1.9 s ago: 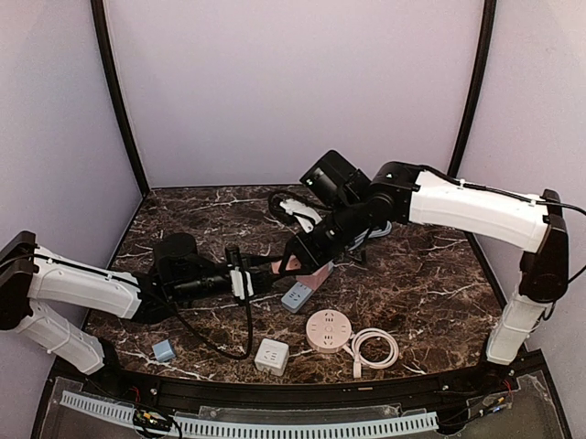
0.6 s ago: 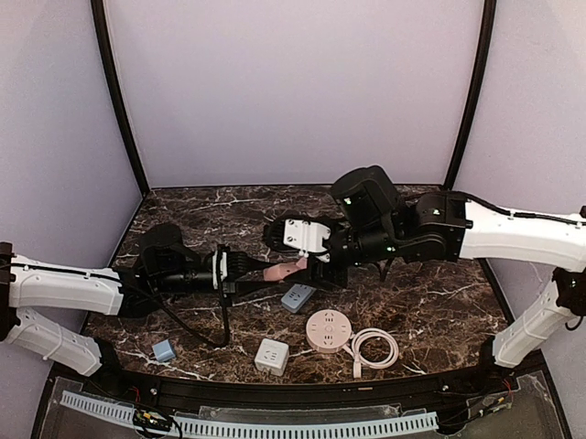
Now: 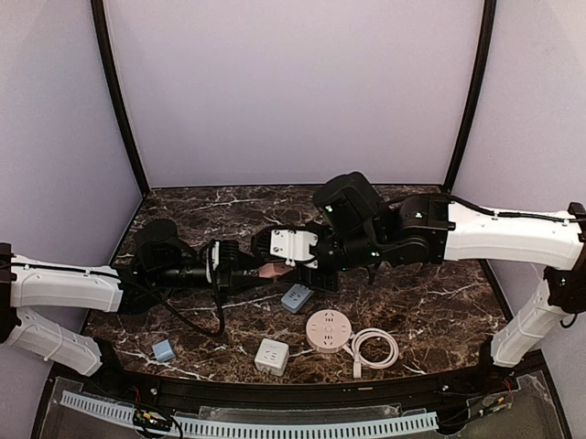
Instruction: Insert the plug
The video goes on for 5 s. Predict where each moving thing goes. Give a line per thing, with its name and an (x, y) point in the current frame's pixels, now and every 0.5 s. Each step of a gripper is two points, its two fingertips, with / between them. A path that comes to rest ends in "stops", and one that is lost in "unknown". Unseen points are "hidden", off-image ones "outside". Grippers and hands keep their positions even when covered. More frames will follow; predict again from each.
small pink plug: (272, 271) (273, 273) (300, 257) (343, 231) (367, 217) (369, 217) (370, 217) (371, 217) (373, 222) (363, 220) (338, 223)
pink cube adapter: hidden hidden (313, 271) (313, 271) (313, 271) (313, 270) hidden (273, 256) stops
blue power strip: (307, 286) (307, 286) (307, 286) (307, 286) (307, 286) (306, 286) (298, 281) (277, 278) stops
robot's left gripper: (271, 267)/(271, 279) (273, 271)/(273, 282) (263, 240)/(275, 283) (265, 241)/(288, 264) (293, 251)/(318, 269) (301, 259)/(323, 274) (295, 258)/(313, 268) (261, 254)/(282, 252) (260, 256)/(283, 252) (263, 254)/(299, 249) (226, 226)/(264, 220)
robot's right gripper: (279, 281)/(280, 260) (278, 281)/(279, 268) (289, 272)/(292, 260) (357, 223)/(366, 216) (368, 219)/(378, 214) (369, 219)/(378, 215) (370, 220)/(380, 215) (370, 220)/(380, 215) (372, 225)/(382, 220) (371, 221)/(381, 216) (341, 223)/(350, 219)

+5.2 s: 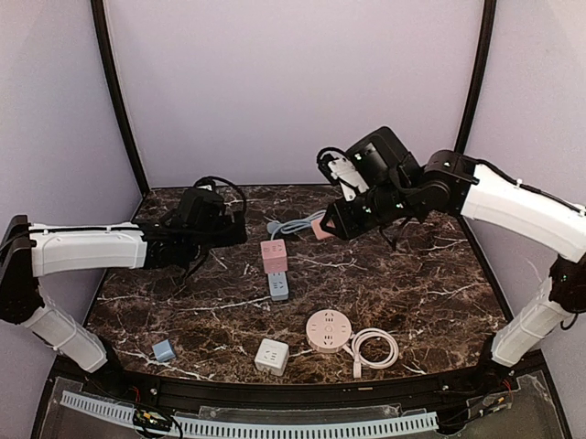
small pink plug: (322, 228) (287, 249) (276, 270) (278, 273) (280, 276) (281, 278) (281, 278) stops
robot's left gripper: (208, 226)/(244, 221) (184, 232)/(220, 230) (178, 238)/(213, 237) (172, 241)/(206, 240) (173, 239)/(207, 238) (174, 239)/(208, 238) (175, 239)/(208, 238) (176, 240)/(209, 238) (177, 242)/(211, 242) (178, 244)/(212, 245) (180, 246)/(213, 246)
robot's right gripper: (324, 225)/(333, 221) (283, 248)/(292, 245) (272, 265)/(282, 263) (275, 270)/(285, 269) (277, 272)/(285, 271) (277, 273)/(286, 272) (279, 273)/(288, 272) (281, 274)/(290, 272) (280, 275)/(289, 272) (278, 275)/(287, 273) (275, 278)/(285, 276)

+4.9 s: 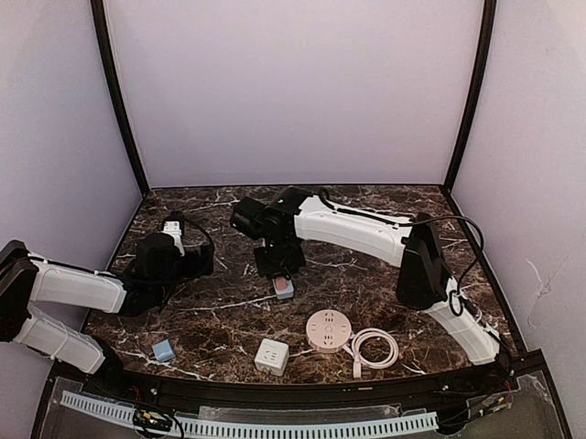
round pink power strip: (329, 330) (329, 330) (329, 330) (329, 330) (329, 330) (329, 330) (327, 330) (322, 330) (318, 323) (314, 311) (314, 311)
robot's left gripper: (179, 246)/(213, 246) (180, 246)/(213, 246) (180, 245)/(213, 245) (183, 249)/(215, 248) (208, 243)/(243, 242) (238, 244)/(276, 249) (250, 271)/(284, 288) (256, 298)/(286, 323) (258, 308)/(287, 334) (253, 316)/(282, 342) (253, 326)/(284, 350)
robot's right gripper: (275, 278)/(284, 276) (275, 277)/(284, 275) (269, 276)/(284, 272) (261, 247)/(295, 241) (317, 277)/(349, 267) (341, 314)/(363, 302) (346, 366)/(364, 349) (345, 367)/(359, 354) (338, 345)/(350, 334) (335, 327)/(352, 313) (337, 314)/(368, 293)

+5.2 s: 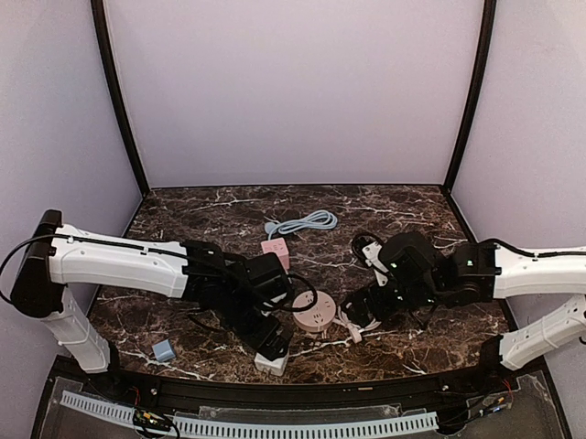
white cube adapter: (272, 357) (270, 357) (273, 352) (294, 324) (319, 274) (329, 273) (338, 286) (342, 280) (345, 273) (346, 270) (361, 266)
robot's left gripper: (251, 333)/(285, 354) (255, 349)/(285, 368) (262, 350)/(282, 364) (278, 315)/(297, 331) (303, 269)/(323, 286) (319, 266)/(329, 289) (331, 270)/(331, 299) (334, 265)/(335, 294) (342, 261)/(343, 290) (342, 258)/(345, 286) (333, 251)/(340, 296)
robot's right gripper: (343, 306)/(375, 287) (353, 299)/(387, 282) (355, 298)/(388, 281) (360, 276)/(395, 263) (371, 260)/(405, 249) (364, 262)/(392, 255) (345, 276)/(372, 273) (336, 278)/(361, 278) (332, 275)/(355, 276) (335, 274)/(354, 275) (347, 275)/(367, 274)

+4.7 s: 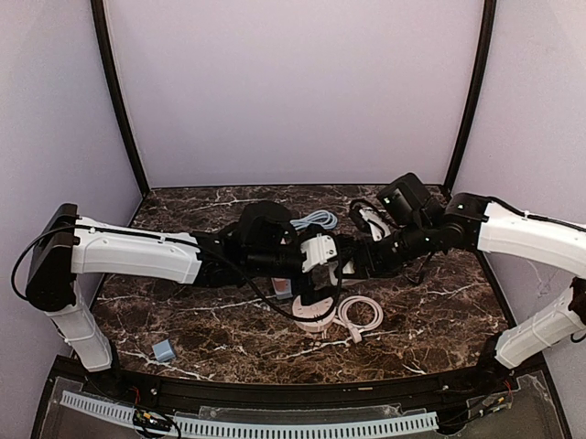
white cube adapter: (345, 270) (375, 263) (393, 253) (400, 254) (402, 256) (403, 255) (403, 252) (402, 248) (403, 234) (394, 222) (365, 238)
round pink power strip: (314, 311) (314, 311) (314, 311) (314, 311) (314, 311) (317, 312) (321, 323) (326, 329) stops
robot's left gripper: (340, 246)/(346, 291) (324, 273)/(322, 317) (337, 297)/(322, 331) (359, 318)/(342, 344) (354, 316)/(346, 330) (353, 316)/(351, 321) (357, 307)/(359, 312) (345, 300)/(352, 307) (341, 296)/(359, 311) (326, 270)/(354, 297) (250, 241)/(283, 263)
robot's right gripper: (337, 274)/(356, 274) (366, 270)/(386, 269) (385, 256)/(405, 256) (393, 258)/(413, 258) (395, 260)/(415, 260) (396, 259)/(416, 259) (396, 254)/(415, 254) (393, 257)/(413, 256) (393, 242)/(414, 242) (389, 221)/(411, 221) (354, 243)/(373, 244)

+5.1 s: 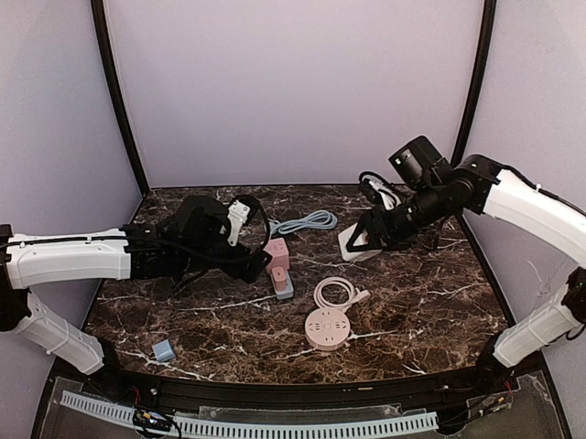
white cube adapter: (358, 243) (344, 268) (331, 293) (324, 312) stops
robot's left gripper: (237, 238)/(271, 258) (212, 237)/(246, 251) (207, 237)/(240, 251) (202, 236)/(235, 250) stops
robot's right gripper: (349, 248)/(367, 249) (334, 273)/(353, 275) (320, 300)/(341, 302) (308, 320)/(330, 321) (310, 322)/(332, 322) (312, 321)/(334, 320) (313, 319)/(336, 318) (309, 320)/(332, 317) (307, 320)/(331, 317) (306, 319)/(330, 316) (310, 318)/(334, 313)

